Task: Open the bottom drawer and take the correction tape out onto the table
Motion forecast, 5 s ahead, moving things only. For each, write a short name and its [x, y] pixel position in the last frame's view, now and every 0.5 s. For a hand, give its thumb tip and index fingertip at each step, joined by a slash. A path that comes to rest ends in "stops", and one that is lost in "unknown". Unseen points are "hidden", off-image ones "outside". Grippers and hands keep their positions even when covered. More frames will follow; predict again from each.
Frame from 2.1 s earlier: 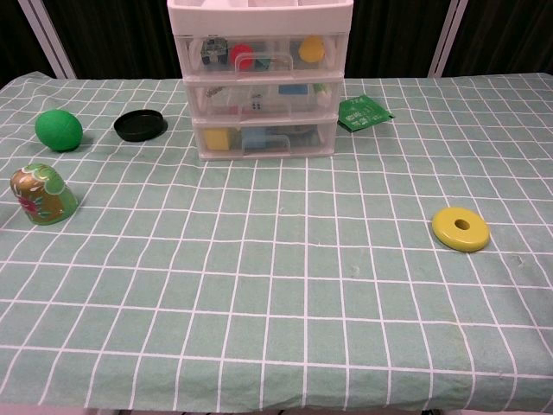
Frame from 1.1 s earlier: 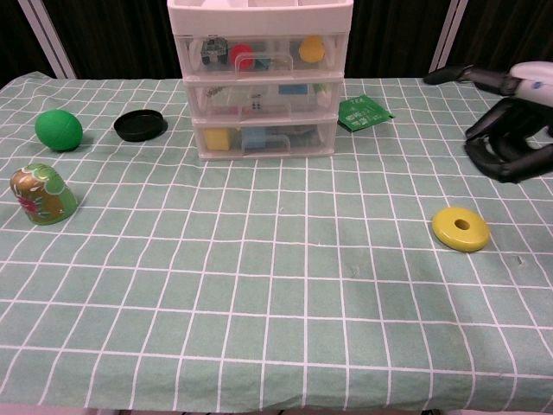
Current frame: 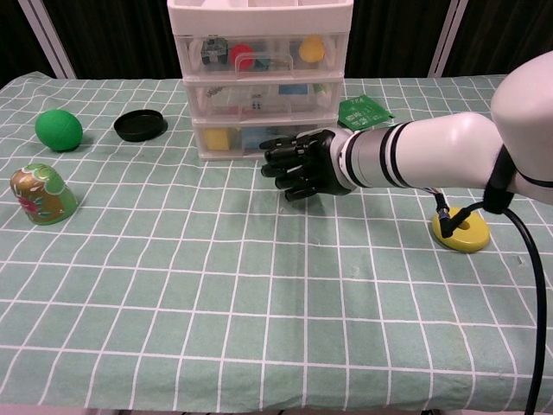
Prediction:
correction tape dispenser: [290, 131] [290, 131] [289, 130] [288, 135] [288, 145] [288, 147] [288, 147] [287, 144] [285, 140] [288, 146] [294, 164]
clear plastic drawer: [266, 128] [266, 128] [265, 127] [263, 132] [261, 143] [260, 144] [260, 144] [259, 142] [258, 140] [261, 151] [266, 169]
white plastic drawer cabinet: [263, 71] [263, 71] [261, 70] [258, 73] [255, 80] stops
robot hand: [272, 169]/[260, 145] [263, 169]/[249, 150] [260, 169]/[243, 151] [260, 175]/[240, 157] [271, 192]/[250, 171] [296, 188]/[273, 160] [320, 171]/[293, 139] [322, 161]/[295, 133] [322, 155]/[295, 136] [329, 160]/[302, 159] [340, 178]/[307, 178]

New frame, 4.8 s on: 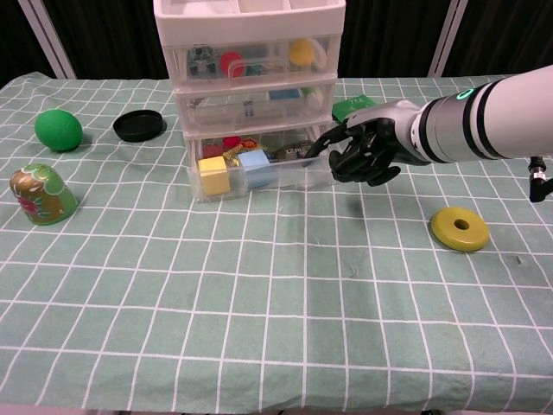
correction tape dispenser: [291, 153] [299, 182] [303, 183] [303, 183] [302, 183] [300, 184] [298, 183] [294, 179] [293, 170] [298, 174] [292, 257]
clear plastic drawer: [264, 158] [270, 185] stops
robot hand: [334, 164]/[304, 164] [350, 199]/[312, 199] [348, 169]/[320, 126] [327, 176]/[304, 148] [322, 186]/[302, 156] [321, 191]/[303, 167] [319, 190]/[303, 172] [315, 187]/[297, 168] [311, 178]/[293, 159] [317, 183]/[292, 162] [318, 259]/[281, 225]

